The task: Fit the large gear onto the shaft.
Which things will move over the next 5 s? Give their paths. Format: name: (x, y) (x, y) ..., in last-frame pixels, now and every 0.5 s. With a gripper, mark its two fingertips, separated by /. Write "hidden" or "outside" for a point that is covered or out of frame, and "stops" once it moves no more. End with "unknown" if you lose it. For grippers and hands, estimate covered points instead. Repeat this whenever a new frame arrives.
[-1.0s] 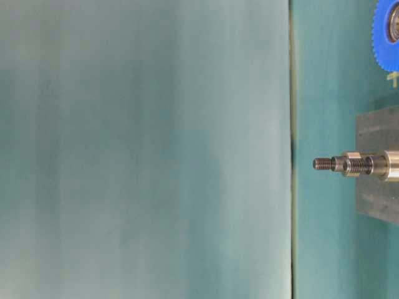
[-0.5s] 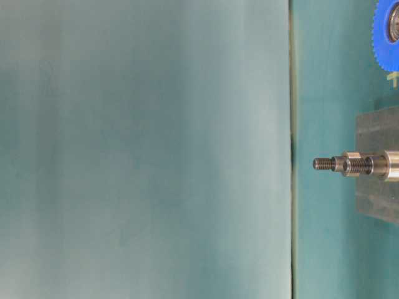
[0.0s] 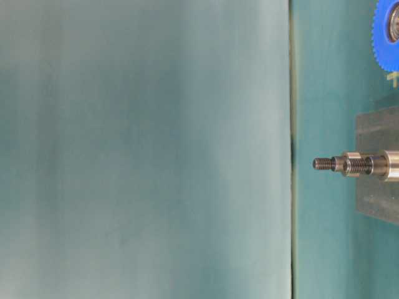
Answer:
large blue gear: (398, 26) (398, 26) (398, 26) (398, 26) (398, 26) (394, 28) (368, 42) (341, 59) (286, 143) (300, 152) (312, 159)
black robot gripper: outside (324, 2)/(320, 0) (350, 10)/(345, 6) (393, 22)/(386, 15) (398, 22)/(398, 15) (393, 26)/(393, 21) (362, 40)/(358, 36) (329, 58)/(323, 53) (278, 140)/(274, 129) (293, 150)/(288, 137) (305, 158)/(299, 144)

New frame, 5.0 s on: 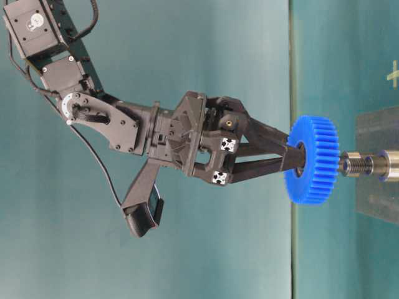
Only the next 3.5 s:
large blue gear: (312, 159) (313, 166) (318, 162) (333, 164) stops
black robot gripper: (305, 158)/(299, 144) (306, 164)/(300, 149) (311, 160)/(305, 146) (309, 168)/(297, 152) (316, 162)/(308, 145) (325, 139)/(314, 124) (303, 169)/(292, 153) (322, 184)/(309, 170)

